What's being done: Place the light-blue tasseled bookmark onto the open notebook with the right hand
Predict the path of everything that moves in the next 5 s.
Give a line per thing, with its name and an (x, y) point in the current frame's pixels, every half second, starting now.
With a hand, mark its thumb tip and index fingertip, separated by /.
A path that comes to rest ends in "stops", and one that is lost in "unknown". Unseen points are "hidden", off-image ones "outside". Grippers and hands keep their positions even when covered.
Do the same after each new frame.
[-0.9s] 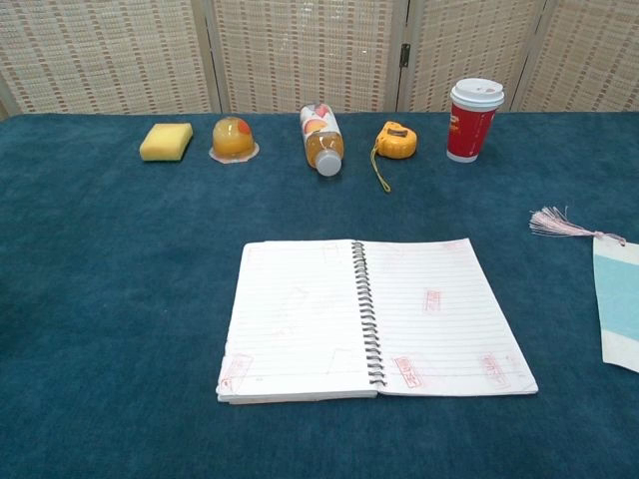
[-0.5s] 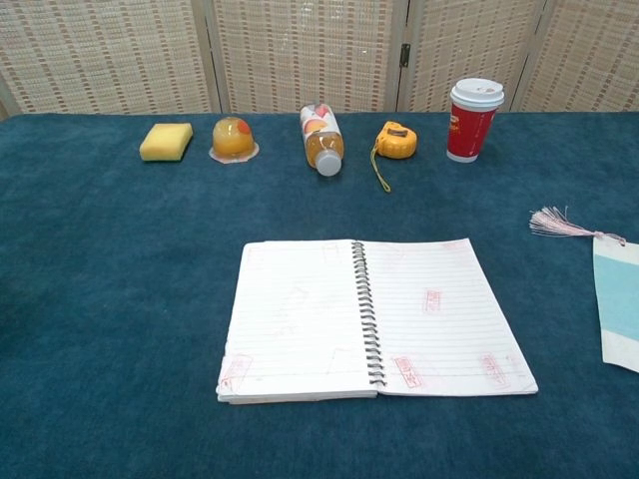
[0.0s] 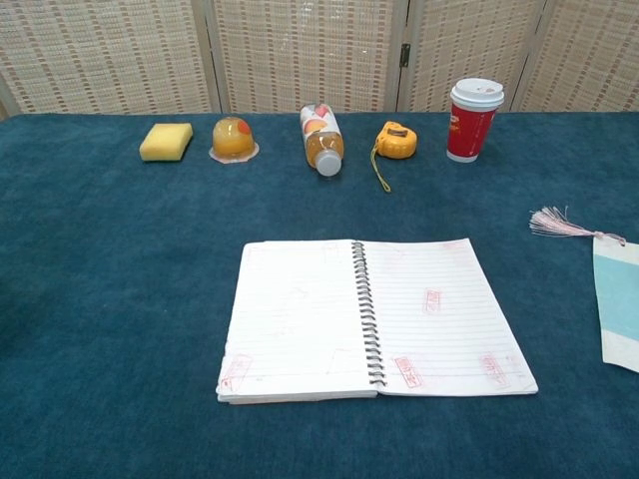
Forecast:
light-blue tasseled bookmark: (623, 297) (623, 297) (623, 297) (623, 297) (623, 297) (626, 294) (612, 277) (536, 237) (457, 250) (426, 289) (425, 308)
right robot hand: outside outside (637, 317)/(610, 293) (637, 324)/(600, 301) (637, 328)/(593, 305) (637, 327)/(597, 307) (627, 312)/(586, 292) (569, 266)/(510, 236) (499, 272)/(431, 246) (474, 308)/(403, 291) (475, 334)/(402, 319)

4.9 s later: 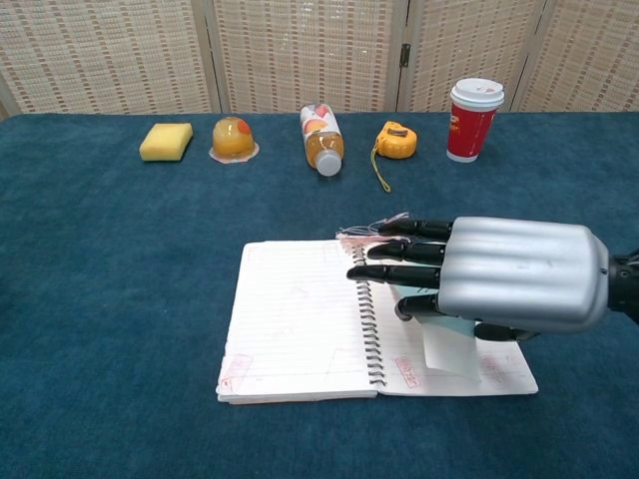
light-blue tasseled bookmark: (426, 306) (417, 314) (417, 314) (417, 314) (417, 314) (417, 314) (417, 314) (415, 310) stops
right robot hand: (476, 331)/(405, 318) (472, 342)/(386, 322) (478, 333)/(389, 300) (583, 362)/(463, 284) (632, 464)/(637, 432) (599, 473)/(637, 450) (565, 461)/(610, 439) (541, 448)/(589, 427) (541, 419)/(590, 399) (532, 390)/(579, 372) (520, 383)/(566, 367)

